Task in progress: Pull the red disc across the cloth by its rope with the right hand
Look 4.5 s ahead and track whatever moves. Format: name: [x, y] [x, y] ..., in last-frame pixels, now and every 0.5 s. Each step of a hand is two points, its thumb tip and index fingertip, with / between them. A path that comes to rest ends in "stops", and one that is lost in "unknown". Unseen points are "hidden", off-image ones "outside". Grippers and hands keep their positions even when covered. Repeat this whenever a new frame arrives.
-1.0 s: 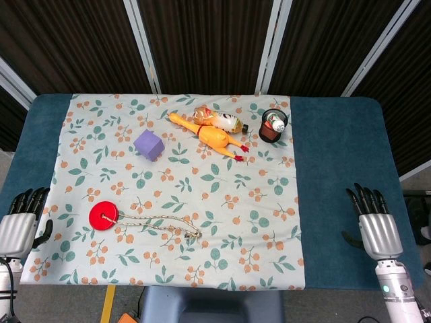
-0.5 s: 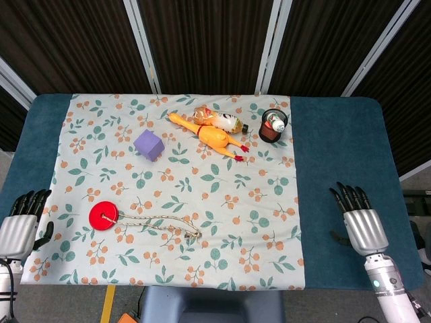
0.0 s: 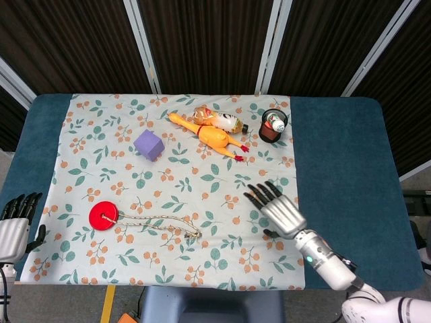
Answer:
red disc: [104, 216] [104, 216] [104, 216] [104, 216] [110, 217] [154, 217] [237, 210] [262, 207] stops
beige braided rope: [160, 224] [160, 224] [160, 224] [158, 225] [161, 222] [208, 211] [291, 194] [307, 190] [277, 195] [261, 192]
left robot hand: [43, 225]/[41, 194] [34, 226]/[31, 194] [30, 227]/[27, 195] [30, 227]/[27, 194] [32, 226]/[29, 195] [39, 226]/[36, 195] [49, 225]/[48, 193] stops
right robot hand: [264, 231]/[244, 194] [215, 249]/[189, 216] [204, 250]/[181, 220] [199, 249]/[184, 221] [201, 234]/[196, 222] [249, 212]/[248, 203] [332, 185]/[335, 177] [335, 177]/[338, 169] [272, 190]/[272, 173] [277, 203]/[271, 158]

